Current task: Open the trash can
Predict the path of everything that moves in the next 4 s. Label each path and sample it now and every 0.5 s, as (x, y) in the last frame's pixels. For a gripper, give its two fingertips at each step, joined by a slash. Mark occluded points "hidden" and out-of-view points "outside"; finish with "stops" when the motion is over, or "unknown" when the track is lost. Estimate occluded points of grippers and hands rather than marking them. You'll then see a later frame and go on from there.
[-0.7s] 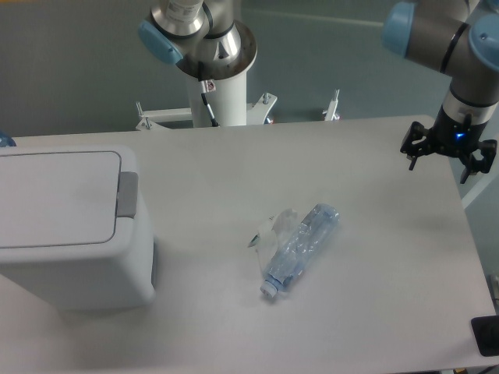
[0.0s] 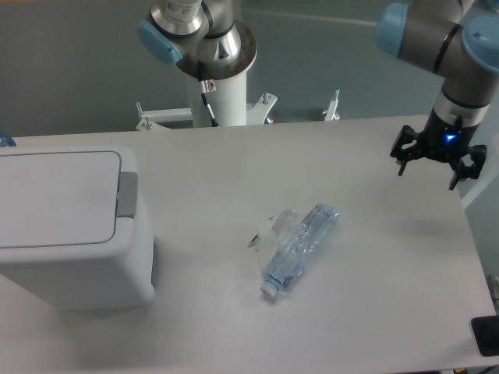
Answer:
gripper: (454, 183)/(406, 170) (418, 199)/(370, 195) (350, 205)/(302, 205) (251, 193)/(196, 188) (197, 204)/(140, 193) (189, 210)/(133, 198) (190, 210)/(134, 198) (238, 214)/(180, 206) (363, 221)/(311, 219)

